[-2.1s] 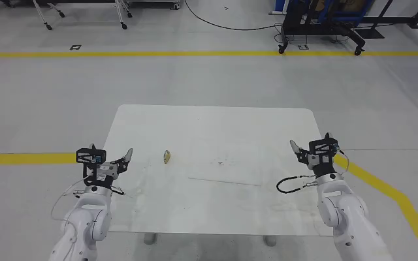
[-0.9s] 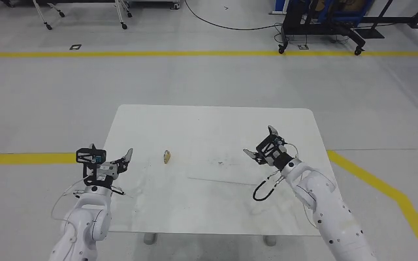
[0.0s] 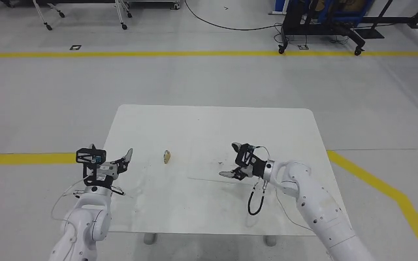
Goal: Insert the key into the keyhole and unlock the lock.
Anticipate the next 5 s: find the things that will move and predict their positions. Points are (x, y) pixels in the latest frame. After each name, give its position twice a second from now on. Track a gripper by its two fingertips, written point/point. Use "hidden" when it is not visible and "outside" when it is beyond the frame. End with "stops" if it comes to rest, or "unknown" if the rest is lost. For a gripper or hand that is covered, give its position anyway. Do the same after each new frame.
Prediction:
small silver key: (221, 163) (221, 163) (220, 162) (222, 157) (233, 149) (234, 150) (235, 151) (235, 152) (227, 156) (223, 158) (221, 160)
robot's left gripper: (93, 146)/(135, 150) (93, 146)/(135, 150) (93, 146)/(135, 150) (93, 146)/(135, 150) (93, 146)/(135, 150) (93, 146)/(135, 150) (144, 148)/(172, 159) (154, 146)/(180, 161) (188, 157)/(191, 168) (206, 154)/(212, 166) (218, 157)/(221, 163)
robot's right gripper: (220, 175)/(234, 143) (218, 170)/(225, 151) (219, 164)/(221, 159) (221, 156)/(221, 155) (234, 150)/(234, 150) (237, 151)/(237, 150) (237, 151)/(237, 150) (237, 151)/(237, 150) (229, 153)/(229, 153) (222, 158)/(222, 158) (221, 158)/(221, 158)

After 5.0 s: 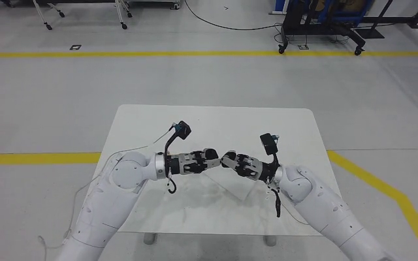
small silver key: (221, 160) (221, 160) (222, 159) (222, 158) (220, 153) (217, 155) (219, 157) (225, 156) (229, 153) stops
robot's left gripper: (218, 157)/(221, 163) (221, 160)/(221, 161) (220, 159)/(220, 159) (220, 158)/(225, 165) (220, 156)/(220, 156) (213, 152)/(213, 152) (217, 156)/(218, 156) (215, 153)/(215, 154) (155, 136)/(175, 151) (150, 140)/(178, 158) (156, 145)/(176, 157)
robot's right gripper: (221, 158)/(221, 158) (222, 158)/(222, 158) (222, 157)/(222, 157) (222, 158)/(222, 157) (222, 157)/(222, 157) (223, 162)/(222, 154) (222, 161)/(222, 155) (224, 156)/(224, 156) (231, 154)/(231, 153) stops

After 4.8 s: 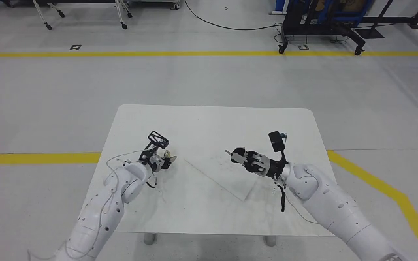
small silver key: (229, 153) (229, 153) (229, 153) (229, 153) (229, 153) (234, 145) (247, 135) (250, 129) (247, 129) (246, 133) (240, 142)
brass padlock: (167, 157) (167, 157) (165, 156) (183, 165) (195, 162) (193, 155) (194, 146) (204, 139) (213, 136) stops
robot's left gripper: (158, 145)/(178, 159) (163, 148)/(174, 156) (166, 152)/(166, 152) (181, 159)/(182, 159) (195, 155)/(195, 155) (195, 154)/(195, 154) (198, 138)/(198, 138) (198, 133)/(197, 133) (221, 130)/(221, 130) (213, 130)/(212, 129) (213, 130)/(212, 129)
robot's right gripper: (231, 154)/(231, 153) (231, 154)/(231, 153) (231, 154)/(231, 153) (231, 154)/(231, 153) (231, 154)/(231, 153) (231, 151)/(231, 151) (254, 132)/(254, 132) (252, 132)/(252, 132) (252, 131)/(252, 131) (248, 135)/(248, 135) (246, 143)/(246, 143)

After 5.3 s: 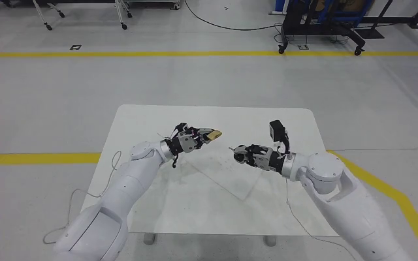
small silver key: (233, 150) (226, 151) (227, 151) (227, 151) (227, 153) (225, 156) (230, 157) stops
brass padlock: (212, 134) (219, 143) (216, 142) (214, 142) (214, 143) (215, 144) (220, 146) (223, 148) (225, 151) stops
robot's left gripper: (213, 130)/(213, 129) (220, 138)/(219, 138) (219, 139)/(219, 139) (219, 139)/(219, 139) (220, 140)/(220, 139) (220, 140)/(220, 139) (227, 142)/(226, 142) (226, 144)/(226, 144) stops
robot's right gripper: (234, 150)/(234, 150) (226, 149)/(226, 150) (227, 151)/(228, 151) (228, 150)/(229, 150) (226, 155)/(227, 156) (226, 156)/(226, 156) (232, 156)/(232, 156) (233, 157)/(233, 157) (232, 157)/(232, 158) (231, 157)/(231, 158) (232, 144)/(241, 164)

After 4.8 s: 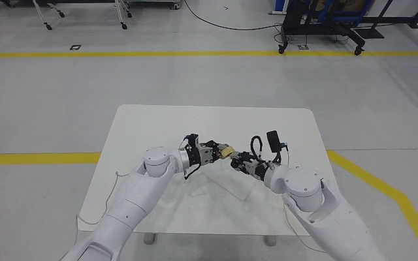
small silver key: (232, 155) (232, 154) (231, 149) (231, 145) (233, 145) (236, 144) (234, 145) (234, 145) (234, 144) (236, 142) (242, 140)
brass padlock: (226, 151) (226, 150) (226, 144) (225, 138) (227, 137) (230, 139) (228, 139) (228, 139) (229, 138) (232, 138) (234, 136)
robot's left gripper: (229, 147)/(229, 146) (229, 144)/(229, 144) (230, 141)/(230, 141) (226, 131)/(226, 131) (227, 130)/(227, 130) (231, 134)/(231, 134) (228, 132)/(228, 132) (229, 132)/(229, 132) (230, 132)/(230, 132) stops
robot's right gripper: (231, 153)/(234, 159) (232, 141)/(245, 168) (234, 134)/(240, 164) (232, 137)/(232, 161) (233, 154)/(233, 154) (232, 151)/(232, 152) (235, 145)/(235, 157) (236, 140)/(235, 149) (235, 144)/(235, 145) (237, 141)/(237, 142) (242, 139)/(242, 140)

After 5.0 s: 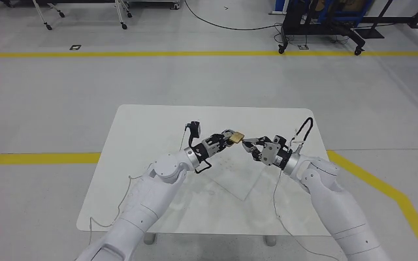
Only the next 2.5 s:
small silver key: (242, 140) (243, 140) (240, 144) (234, 162) (231, 165) (228, 168)
brass padlock: (234, 136) (236, 136) (233, 139) (229, 155) (225, 159) (223, 162)
robot's left gripper: (234, 133)/(234, 133) (233, 133)/(233, 132) (231, 134)/(231, 134) (227, 150)/(228, 150) (208, 157)/(226, 142) (198, 139)/(201, 120)
robot's right gripper: (242, 139)/(242, 140) (244, 138)/(244, 139) (274, 114)/(254, 146) (282, 112)/(258, 146) (282, 112)/(258, 146) (332, 100)/(290, 130)

